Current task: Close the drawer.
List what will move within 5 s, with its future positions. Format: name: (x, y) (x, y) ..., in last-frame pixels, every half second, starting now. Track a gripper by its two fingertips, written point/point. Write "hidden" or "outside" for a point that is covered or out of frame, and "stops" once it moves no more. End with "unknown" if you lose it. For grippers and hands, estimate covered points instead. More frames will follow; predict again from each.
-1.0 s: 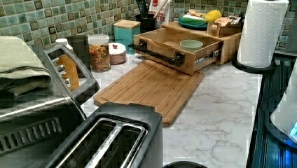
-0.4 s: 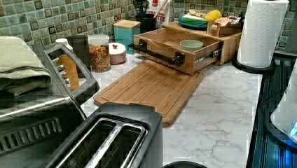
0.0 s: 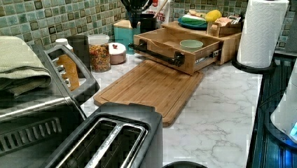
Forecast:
wooden drawer with black handle: (177, 48) (177, 48) (177, 48) (177, 48) (177, 48) (178, 48) (183, 47) (193, 44) (199, 41) stops
black robot gripper: (133, 27)/(135, 28) (136, 41)/(139, 42) (139, 55)/(142, 56) (141, 61)/(143, 62) (142, 62)/(144, 62) (144, 61)/(146, 62) (153, 56)/(155, 57) (166, 51)/(168, 52) (176, 47)/(179, 48) stops

